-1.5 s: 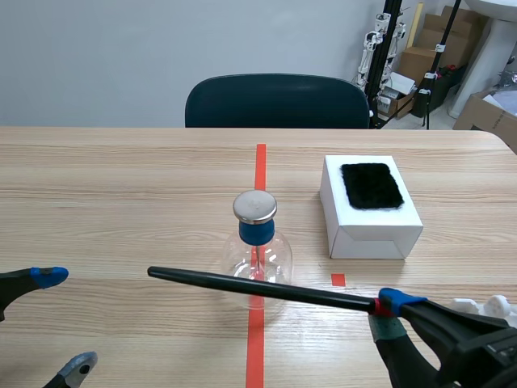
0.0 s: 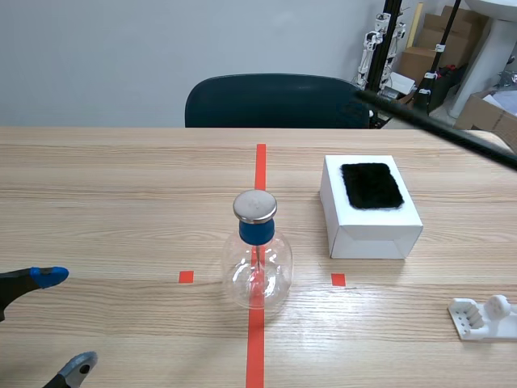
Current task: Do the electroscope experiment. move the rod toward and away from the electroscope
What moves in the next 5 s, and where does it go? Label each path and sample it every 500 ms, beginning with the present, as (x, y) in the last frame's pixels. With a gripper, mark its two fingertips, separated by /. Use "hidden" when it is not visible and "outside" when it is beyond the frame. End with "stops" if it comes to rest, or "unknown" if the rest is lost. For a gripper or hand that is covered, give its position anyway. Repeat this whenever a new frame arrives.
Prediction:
black rod with red tape: (499, 155) hidden hidden (339, 87) (337, 106) (333, 129) (334, 138) (340, 124) (330, 181) (316, 269) (312, 276)
robot's right gripper: outside outside outside (448, 54)/(452, 40) (408, 106)/(407, 96) (408, 114)/(408, 104) (420, 89)/(422, 77) (474, 55)/(485, 35) (460, 219)/(473, 203) (437, 281)/(445, 268) (434, 294)/(442, 280)

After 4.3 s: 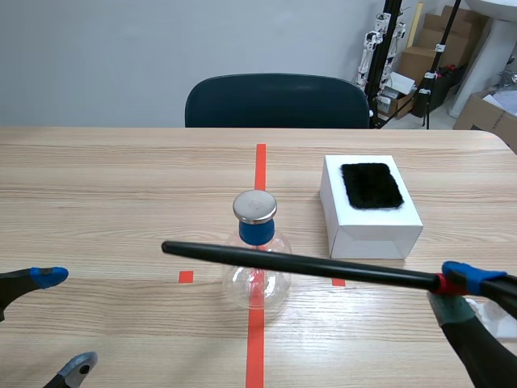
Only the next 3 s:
black rod with red tape: (317, 267) (314, 273) (306, 279) (303, 281) (303, 281) (303, 281) (298, 283)
robot's right gripper: (439, 289)/(448, 275) (436, 282)/(445, 268) (429, 296)/(436, 282) stops

